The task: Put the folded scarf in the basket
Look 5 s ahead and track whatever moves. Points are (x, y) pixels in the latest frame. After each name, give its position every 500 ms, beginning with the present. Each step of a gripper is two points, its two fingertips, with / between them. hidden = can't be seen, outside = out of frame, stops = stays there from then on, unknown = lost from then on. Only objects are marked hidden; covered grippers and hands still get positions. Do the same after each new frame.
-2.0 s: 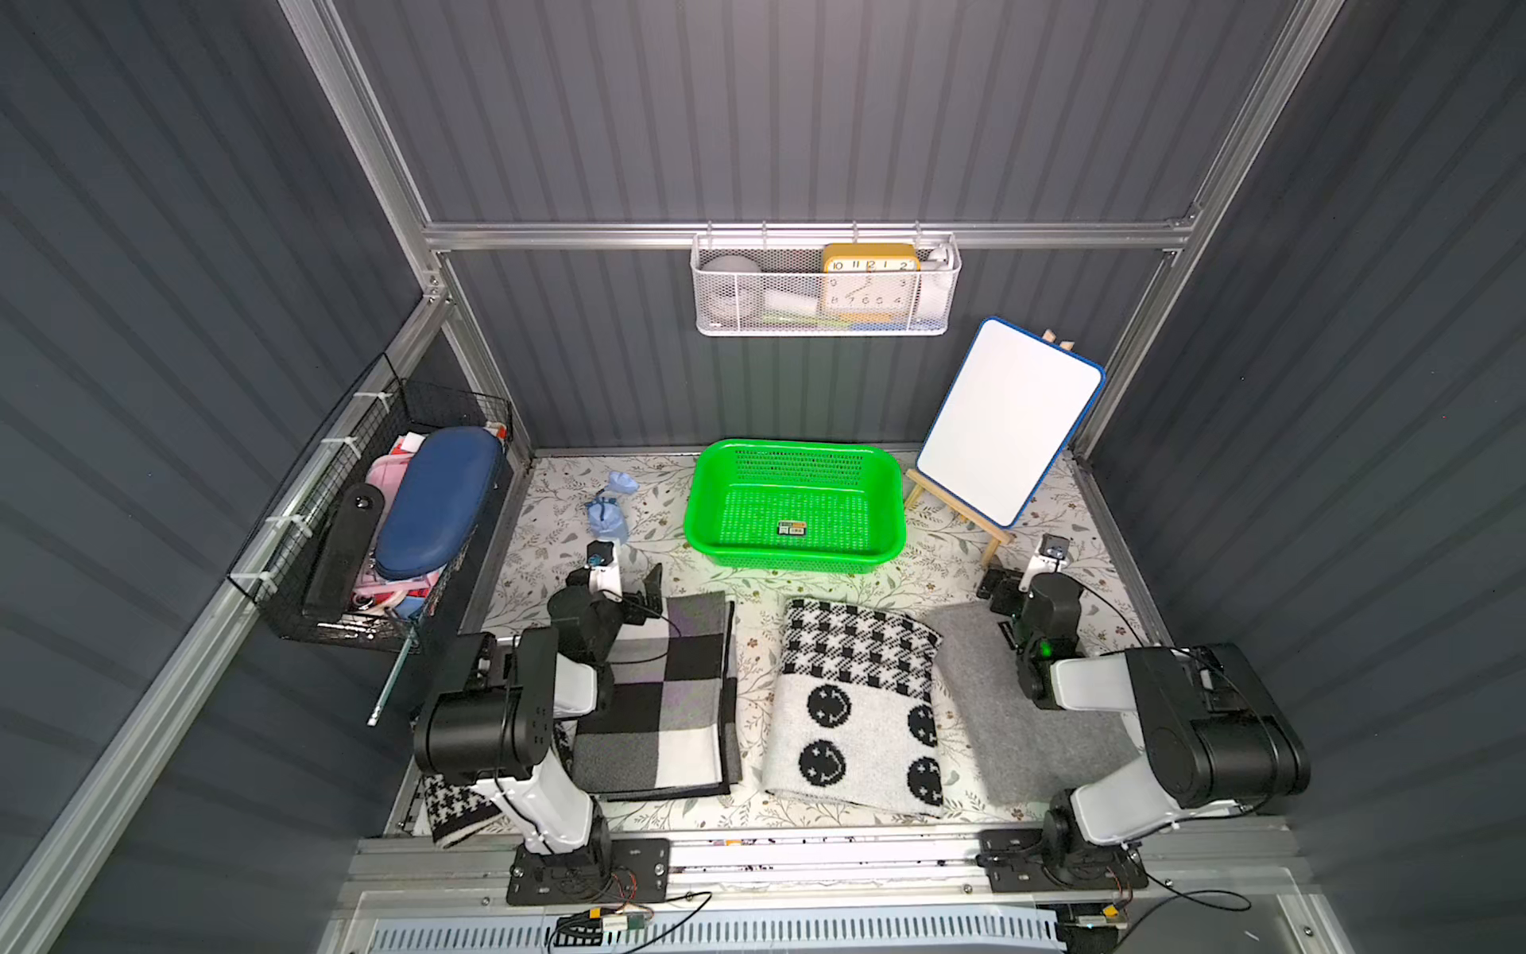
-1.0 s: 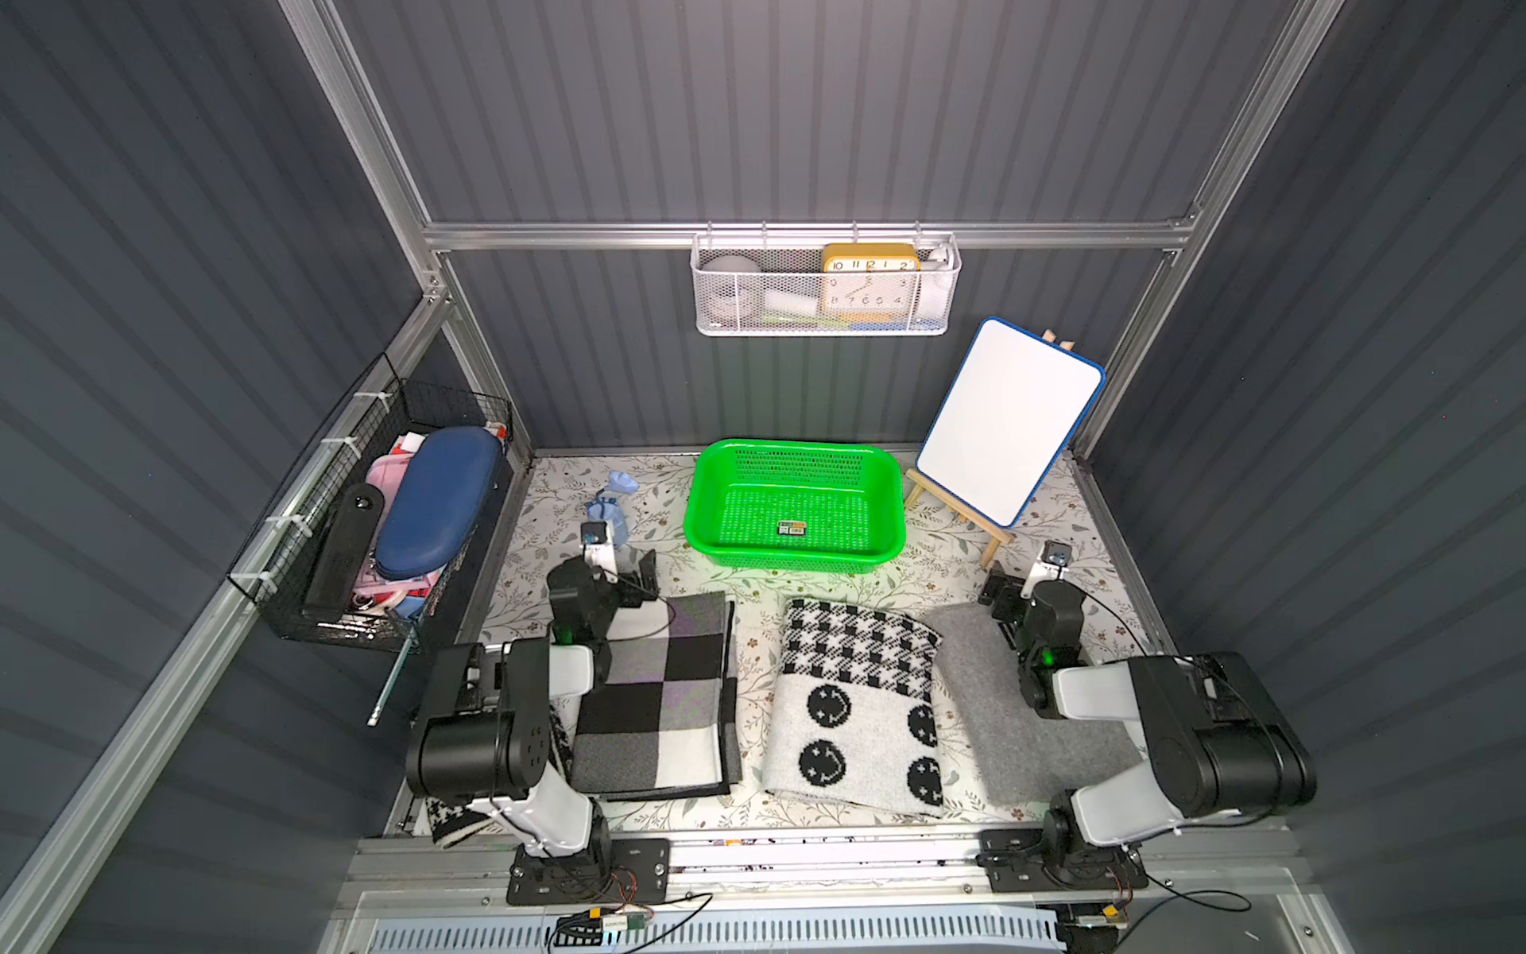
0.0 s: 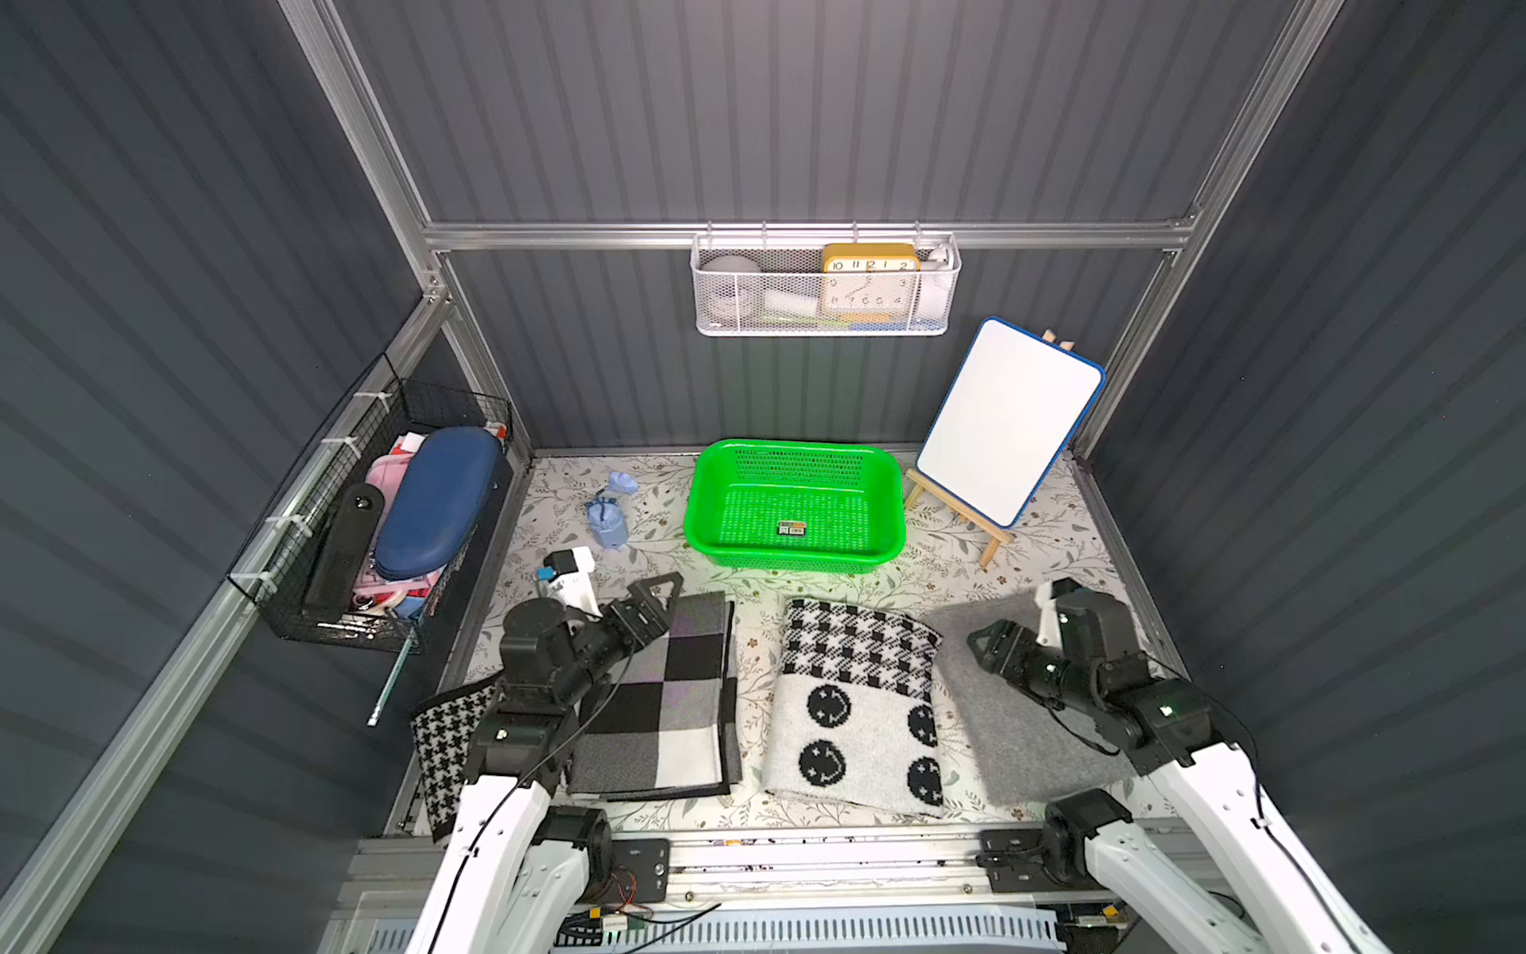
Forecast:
plain grey folded scarf: (1028, 696) (1028, 696) (1028, 696) (1072, 687) stops
robot's left gripper: (637, 598)/(676, 577) (738, 689)/(778, 670) (766, 730)/(814, 712) (766, 736)/(813, 715) (778, 740)/(804, 729) (788, 709)/(798, 706) (761, 637)/(813, 623) (745, 714)/(792, 694) (761, 739)/(810, 717) (762, 664)/(810, 641) (752, 670)/(801, 650)
robot's right gripper: (970, 638)/(1004, 657) (940, 696)/(957, 704) (945, 684)/(962, 691) (966, 660)/(994, 679) (902, 638)/(938, 657) (925, 673)/(925, 673) (946, 683)/(981, 703) (918, 632)/(959, 647) (906, 652)/(941, 666) (914, 700)/(949, 717) (944, 668)/(984, 697)

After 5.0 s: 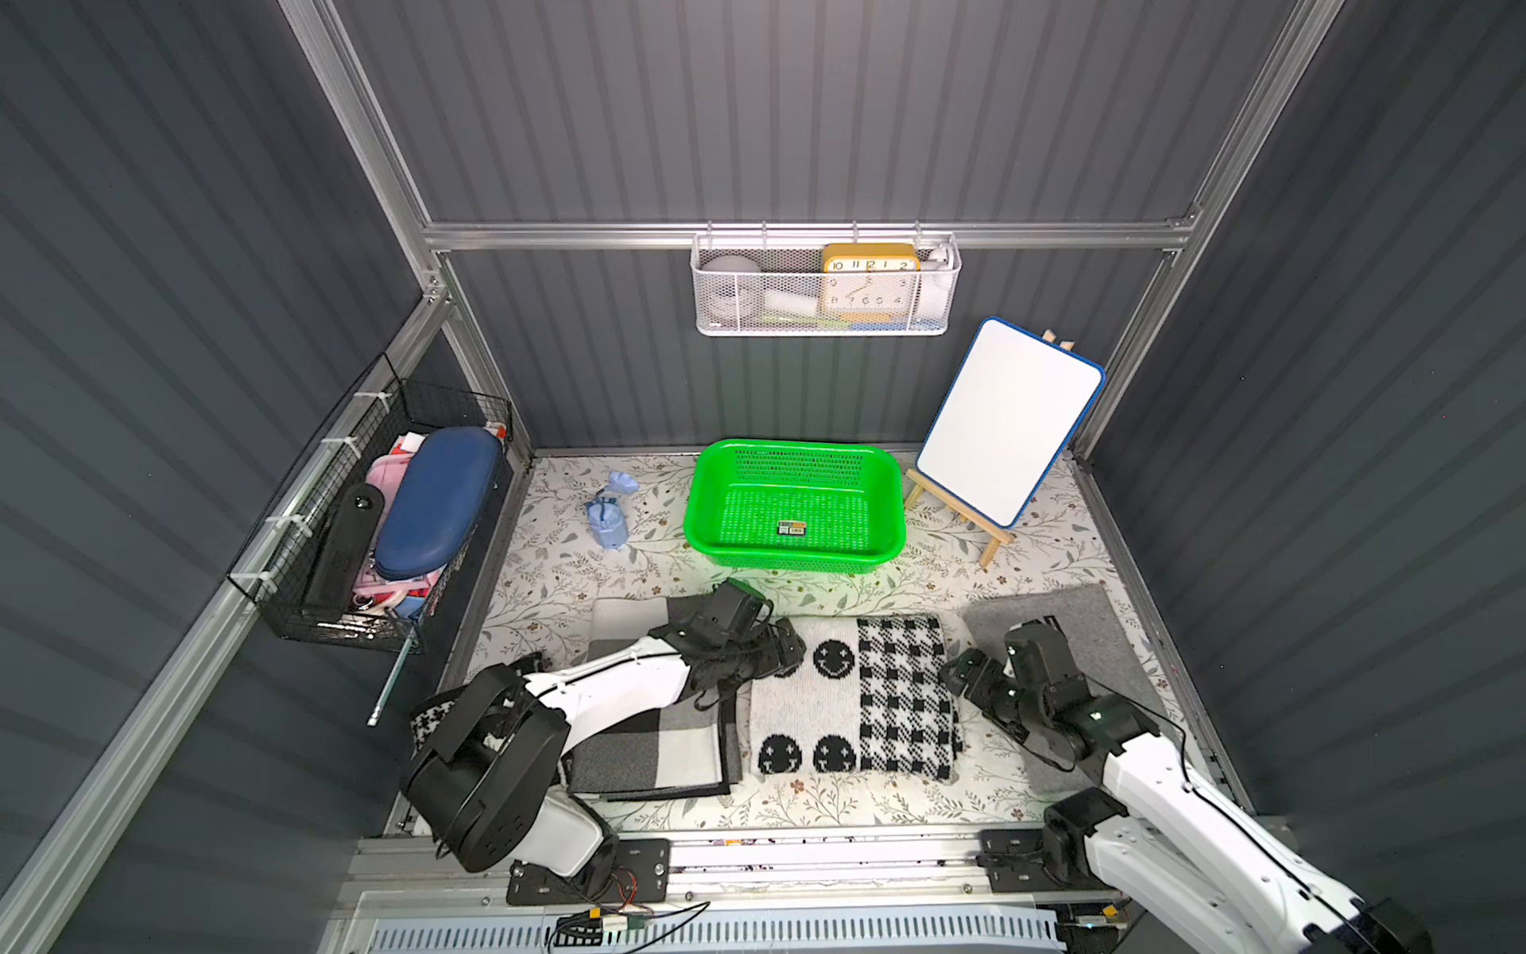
smiley and houndstooth folded scarf: (854, 694) (854, 694) (854, 694) (852, 691) (850, 686) (830, 585) (805, 498) (797, 478) (799, 491) (801, 506) (801, 506)
robot's left gripper: (753, 667)/(802, 647) (751, 681)/(797, 662) (770, 677)/(807, 663) (790, 676)/(791, 676) (784, 668)/(787, 667) (766, 554)/(770, 553) (735, 465)/(738, 464) (740, 452)/(743, 451) (741, 467)/(744, 466) (718, 462)/(757, 447) (754, 407)/(802, 396)
robot's right gripper: (943, 672)/(983, 700) (920, 656)/(956, 682) (910, 673)/(947, 694) (913, 687)/(915, 687) (915, 681)/(917, 683) (905, 580)/(908, 581) (872, 482)/(875, 484) (860, 476)/(863, 477) (859, 490)/(861, 491) (851, 490)/(878, 499) (861, 488)/(893, 497)

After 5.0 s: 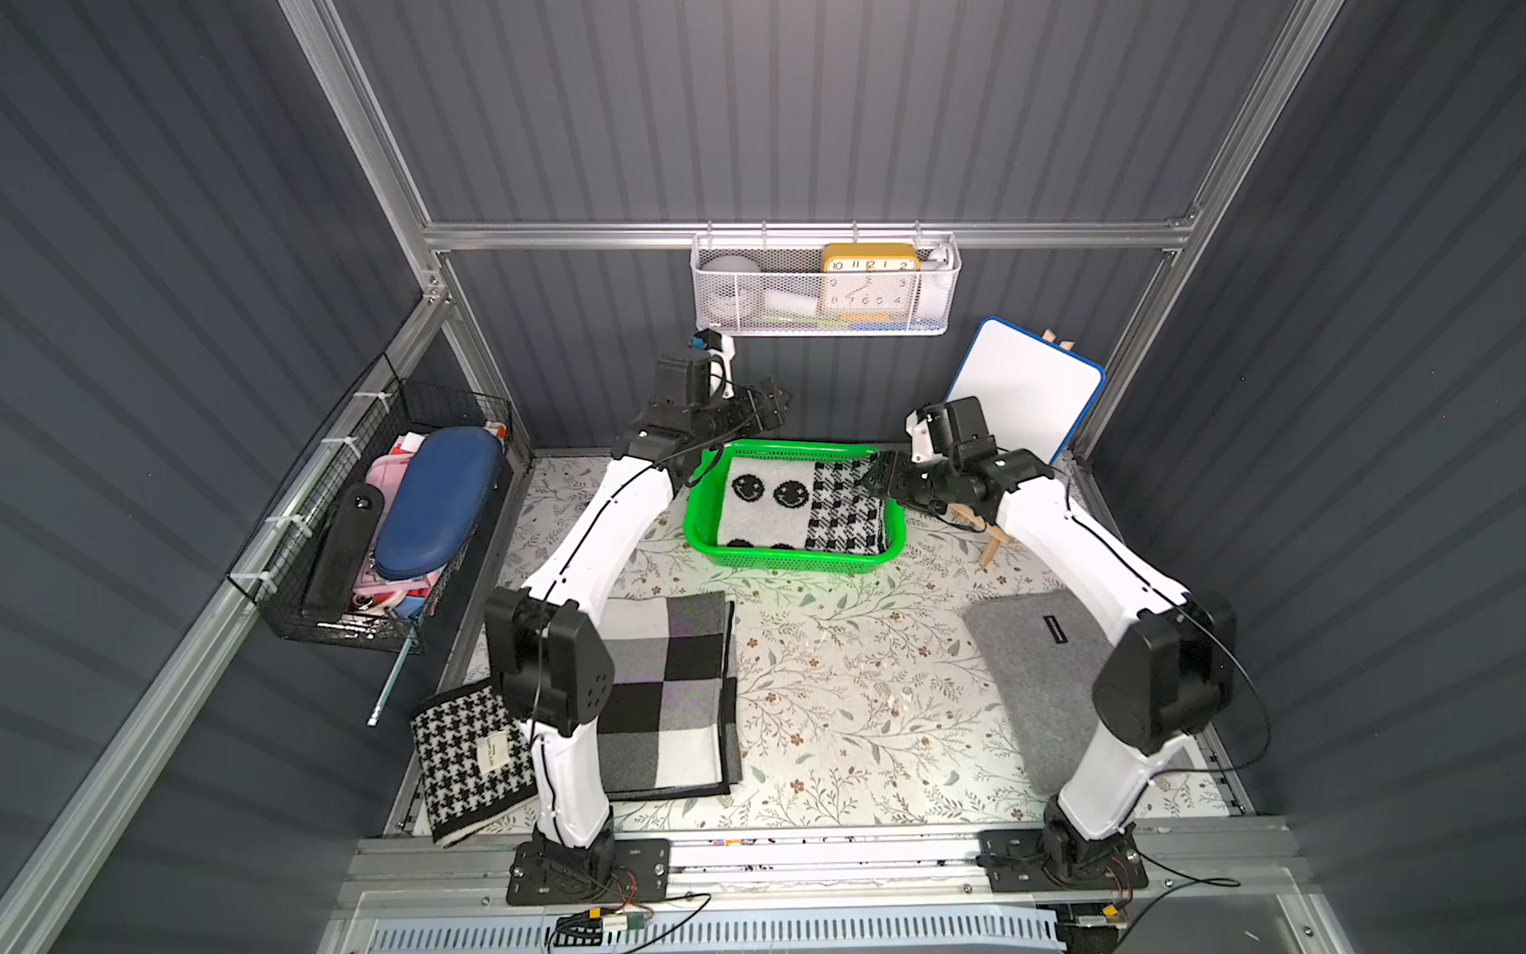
black and grey checkered folded scarf: (656, 696) (656, 696) (656, 696) (656, 696) (661, 698) (765, 710) (802, 711) (808, 711) (810, 710) (821, 705) (830, 701)
robot's left gripper: (747, 408)/(795, 396) (759, 506)/(808, 497) (706, 633)/(755, 612) (679, 668)/(726, 637) (661, 679)/(705, 642) (689, 676)/(732, 646) (709, 682)/(754, 657) (689, 717)/(737, 690) (699, 740)/(728, 720) (727, 684)/(763, 662) (716, 649)/(764, 626)
robot's right gripper: (861, 483)/(893, 492) (855, 599)/(887, 605) (785, 670)/(817, 673) (720, 660)/(751, 663) (713, 656)/(718, 656) (831, 687)/(842, 689) (916, 678)/(950, 689) (864, 654)/(899, 659) (856, 673)/(889, 677) (872, 714)/(906, 719) (907, 703)/(947, 711)

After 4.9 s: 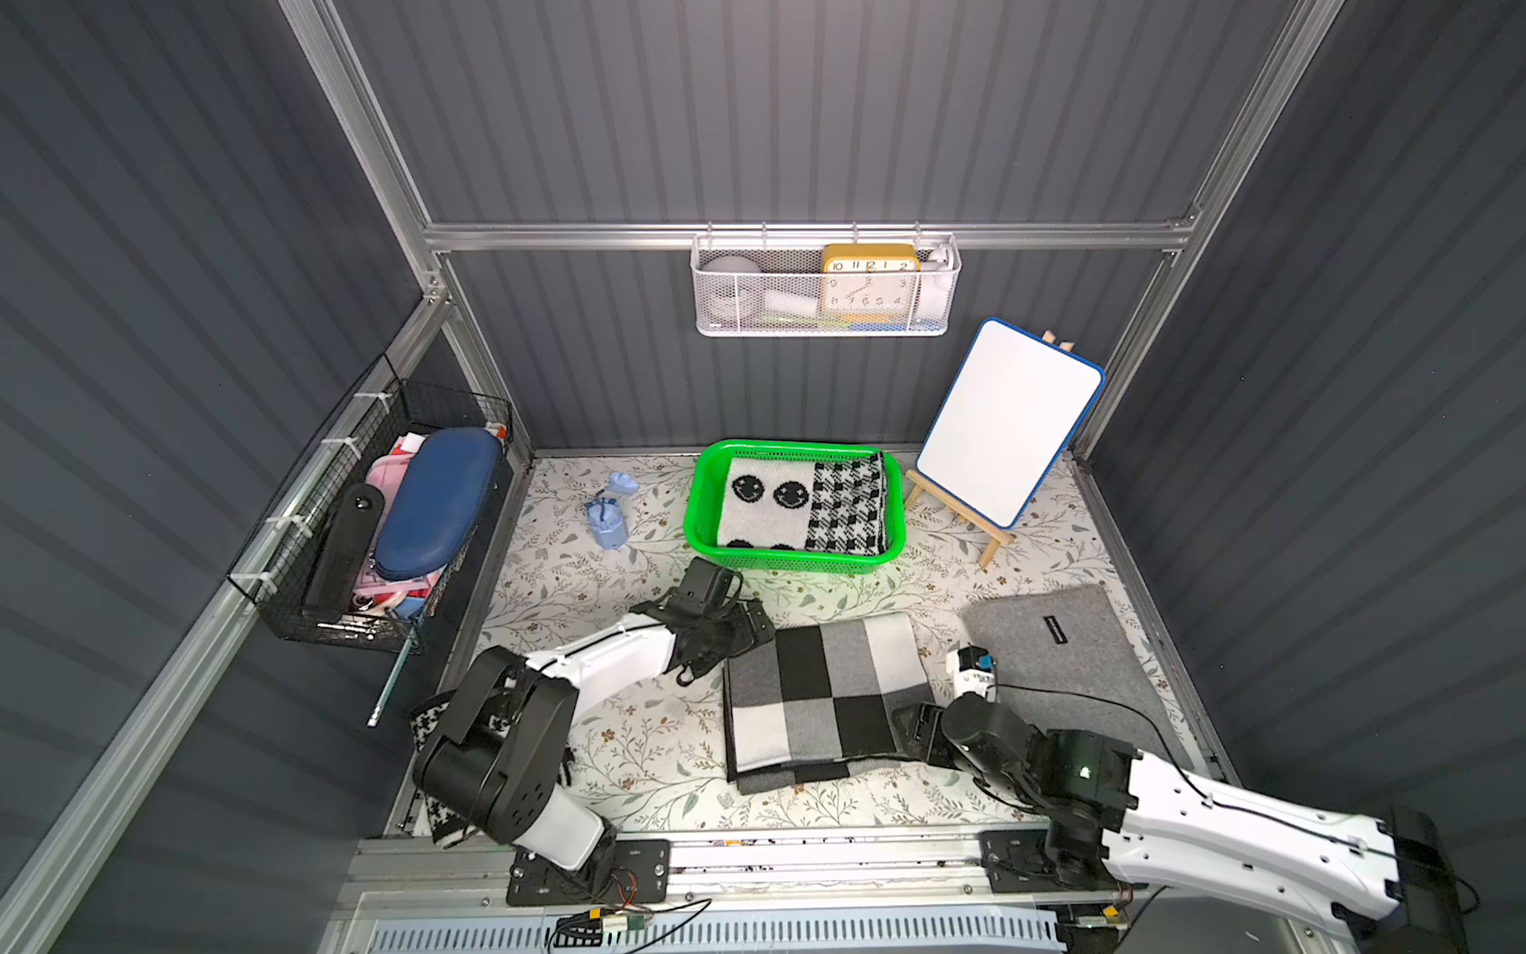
black and grey checkered folded scarf: (830, 701) (830, 701) (830, 701) (830, 701) (827, 701) (825, 695) (831, 664) (833, 603) (812, 517) (806, 491) (804, 495)
robot's left gripper: (724, 651)/(771, 628) (704, 687)/(752, 666) (709, 706)/(749, 687) (726, 695)/(754, 679) (743, 691)/(754, 684) (750, 677)/(753, 676) (746, 653)/(748, 652) (752, 565)/(755, 564) (732, 479)/(734, 478) (734, 450)/(737, 449) (735, 461)/(744, 457)
robot's right gripper: (895, 714)/(933, 719) (920, 668)/(957, 687) (896, 667)/(929, 684) (887, 663)/(916, 678) (875, 668)/(894, 678) (892, 680)/(896, 681) (909, 673)/(913, 674) (906, 598)/(910, 599) (880, 509)/(885, 510) (868, 477)/(872, 478) (865, 483)/(874, 485)

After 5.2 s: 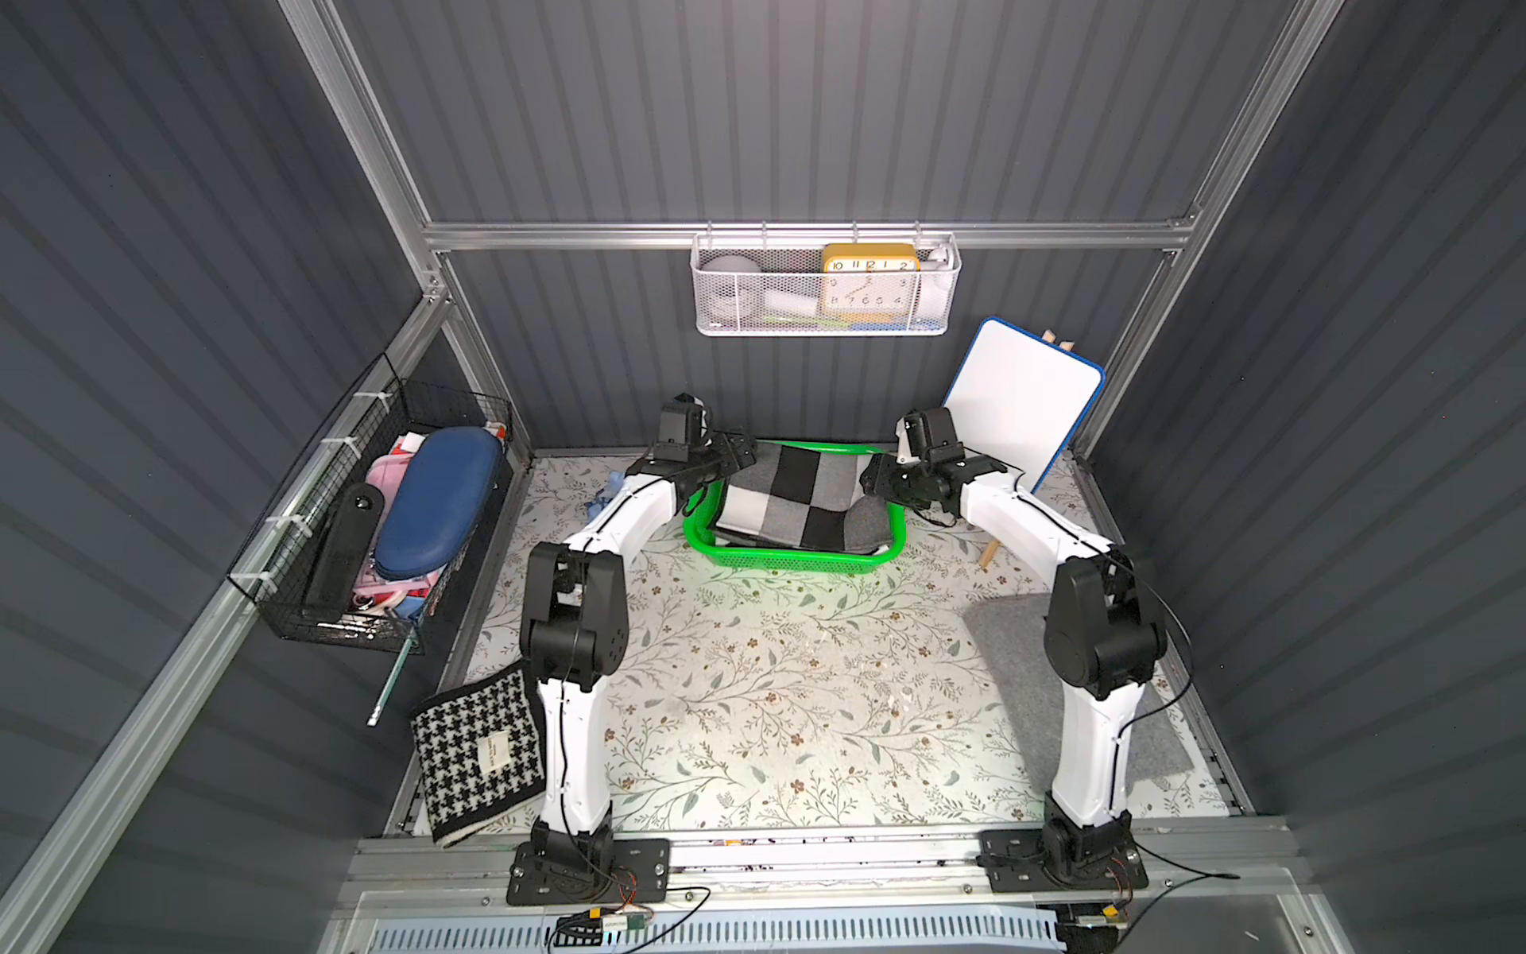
plain grey folded scarf: (1075, 687) (1075, 687) (1075, 687) (1075, 687) (1075, 687) (1075, 687) (1036, 699) (954, 718) (954, 718) (954, 718) (926, 707)
robot's left gripper: (715, 463)/(756, 445) (758, 449)/(803, 436) (759, 560)/(804, 546) (886, 695)/(933, 692) (991, 742)/(1034, 740) (1036, 748)/(1060, 746) (1004, 753)/(1005, 753) (780, 726)/(831, 716) (812, 761)/(863, 754) (872, 774)/(909, 770) (851, 736)/(852, 736)
robot's right gripper: (860, 479)/(888, 486) (910, 497)/(943, 505) (965, 609)/(999, 622) (1016, 655)/(1049, 675) (1043, 661)/(1074, 683) (1052, 673)/(1083, 696) (1046, 671)/(1077, 694) (977, 671)/(1006, 692) (968, 672)/(996, 692) stops

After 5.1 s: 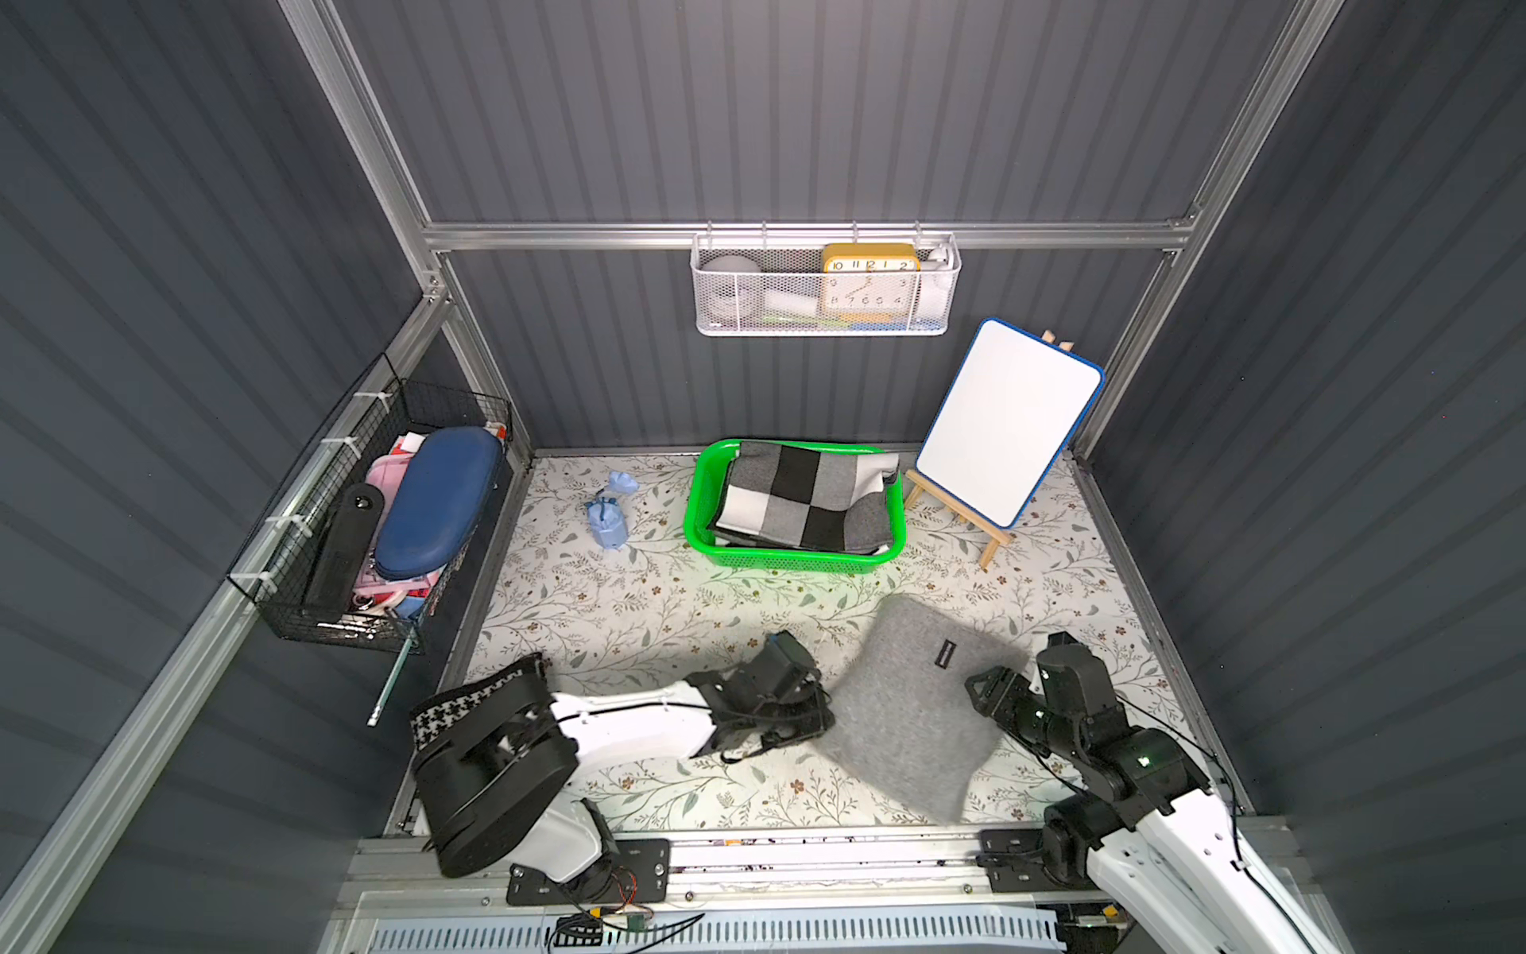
plain grey folded scarf: (923, 706) (887, 704) (887, 704) (880, 702) (854, 696) (854, 696) (854, 696) (858, 695) (856, 680) (858, 574) (835, 506)
robot's left gripper: (829, 718)/(832, 717) (743, 689)/(790, 669) (762, 766)/(807, 743) (807, 731)/(849, 710) (768, 640)/(815, 619) (746, 682)/(794, 663) (763, 700)/(806, 685) (787, 701)/(815, 691) (792, 672)/(798, 671) (798, 542)/(804, 541) (749, 453)/(754, 452)
robot's right gripper: (968, 683)/(996, 703) (964, 681)/(993, 702) (948, 650)/(981, 666) (929, 662)/(958, 676) (906, 715)/(936, 730) (944, 676)/(984, 699) (925, 685)/(959, 711) (909, 682)/(935, 701) (913, 689)/(914, 690) (907, 576)/(910, 577) (870, 470)/(874, 471)

